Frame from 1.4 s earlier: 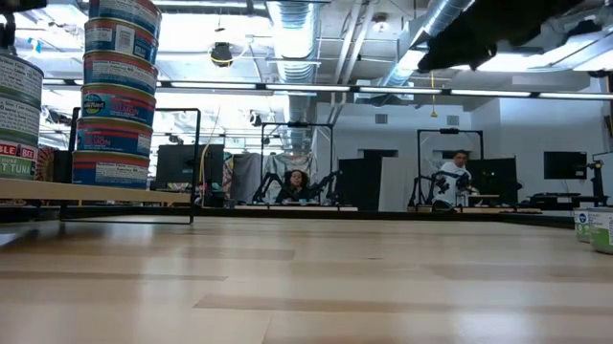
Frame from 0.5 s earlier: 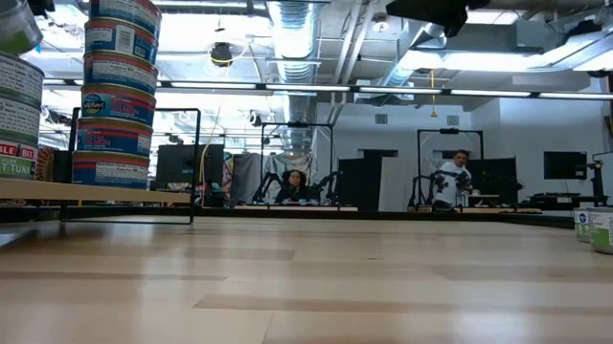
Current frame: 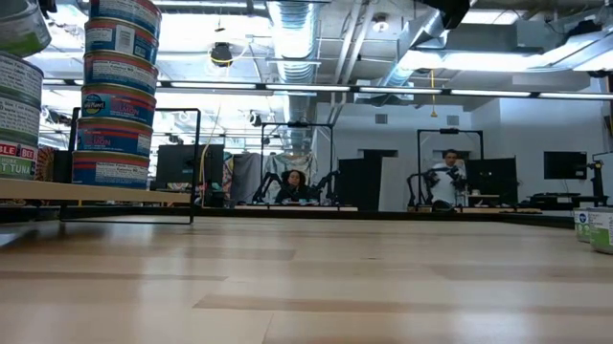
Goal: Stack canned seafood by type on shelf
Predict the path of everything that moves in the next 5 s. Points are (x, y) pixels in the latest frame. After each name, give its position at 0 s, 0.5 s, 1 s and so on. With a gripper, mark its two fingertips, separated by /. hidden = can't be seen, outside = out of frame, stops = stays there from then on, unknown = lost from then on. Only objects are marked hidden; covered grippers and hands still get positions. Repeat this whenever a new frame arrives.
green-label tuna can: (9, 24) (8, 30) (6, 36) (6, 41) stops
green-label tuna can: (605, 226) (605, 226) (605, 226) (605, 226) (605, 226) (605, 226) (573, 226) (541, 227) (494, 227) (436, 226) (413, 226)
green-label tuna can: (611, 233) (611, 233) (611, 233) (611, 233) (611, 233) (611, 233) (593, 235) (574, 236) (490, 236) (361, 234) (309, 233)
robot's right gripper: outside outside outside outside outside/(376, 4) (452, 81)/(445, 102) outside outside (439, 174)/(419, 176) (403, 182)/(399, 191) (409, 206)/(407, 209)

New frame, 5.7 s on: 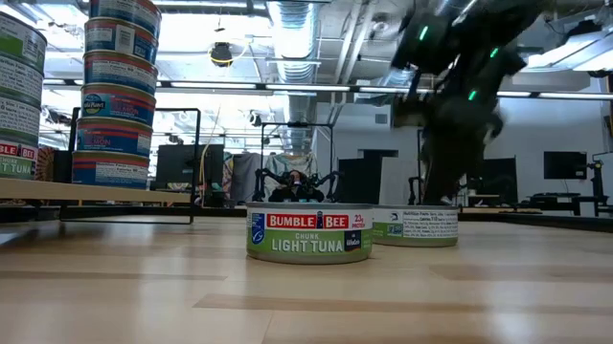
green-label tuna can: (414, 226) (422, 226) (431, 227) (439, 227) (452, 228) (488, 228) (492, 228) (492, 228) (488, 228) (516, 198) (466, 199)
robot's right gripper: (429, 210)/(427, 211) (432, 201)/(429, 204) (467, 236)/(465, 236) (453, 180)/(450, 183) (494, 228)/(489, 227) (533, 230)/(528, 227) (487, 157)/(485, 158) (504, 185)/(497, 194) (506, 217)/(503, 220) (510, 228)/(510, 228) (494, 193)/(495, 193)

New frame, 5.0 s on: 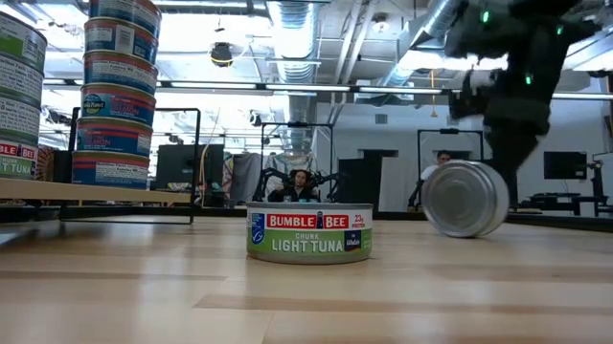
green-label tuna can: (466, 199) (450, 199) (456, 199) (461, 199) (422, 131) (384, 64) (353, 10) hidden hidden hidden hidden
robot's right gripper: (494, 193)/(495, 193) (484, 141)/(481, 151) (447, 159)/(463, 160) (458, 195)/(471, 189) (436, 177)/(437, 171) (370, 37)/(370, 43) (360, 9)/(360, 18) outside outside outside outside

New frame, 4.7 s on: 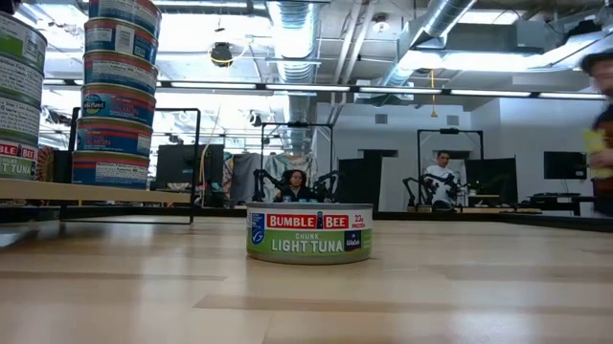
green-label tuna can: (309, 233) (309, 233) (309, 233) (309, 233) (309, 233) (309, 233) (309, 233) (309, 233) (315, 233) (352, 223) (419, 189)
robot's right gripper: outside outside outside outside outside outside (296, 76)/(318, 116) (342, 164)/(358, 188) (352, 197)/(365, 211) (390, 225)/(401, 228) (436, 251)/(442, 246)

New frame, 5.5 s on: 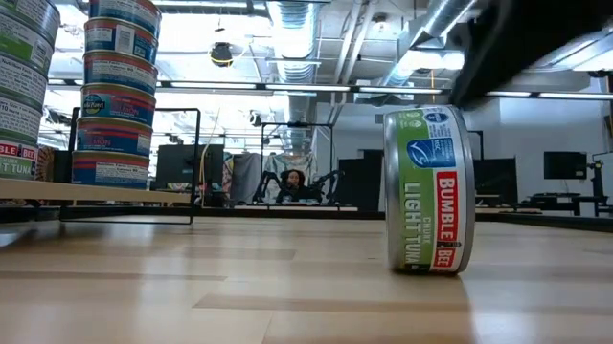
green-label tuna can: (429, 190) (424, 192) (420, 193) (413, 190) (370, 146) (283, 13) hidden hidden hidden hidden hidden
robot's right gripper: (452, 117)/(441, 123) (430, 21)/(359, 64) (447, 113)/(360, 121) (444, 180)/(367, 174) (371, 126)/(346, 132) outside outside outside outside outside outside

